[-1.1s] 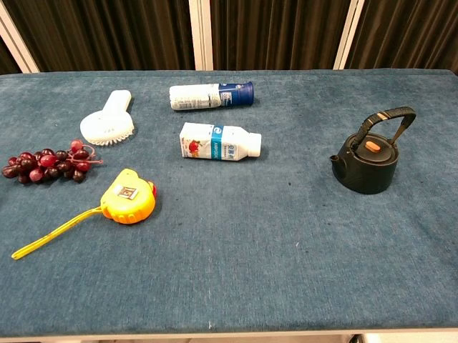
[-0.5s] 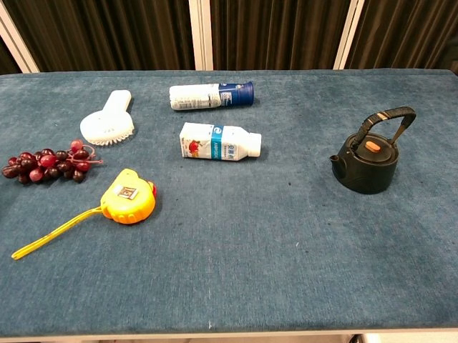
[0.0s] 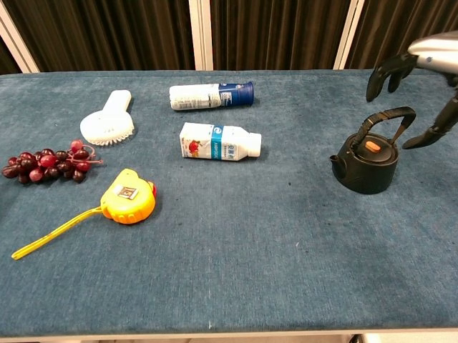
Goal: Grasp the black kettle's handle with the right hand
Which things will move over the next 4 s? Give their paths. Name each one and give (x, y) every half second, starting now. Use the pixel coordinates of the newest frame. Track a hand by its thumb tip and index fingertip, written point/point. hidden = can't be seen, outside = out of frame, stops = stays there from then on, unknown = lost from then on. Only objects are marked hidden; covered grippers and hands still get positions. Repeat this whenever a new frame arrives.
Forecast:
black kettle: (370, 154) (370, 154) (370, 154) (370, 154) (370, 154) (373, 152) (378, 130) stops
right robot hand: (404, 146)/(369, 99) (386, 159)/(367, 126) (382, 172)/(395, 138) (384, 180)/(397, 149) (376, 177)/(404, 134) (362, 156)/(404, 118) (356, 116)/(406, 89) (359, 91)/(402, 85) (360, 84)/(399, 86)

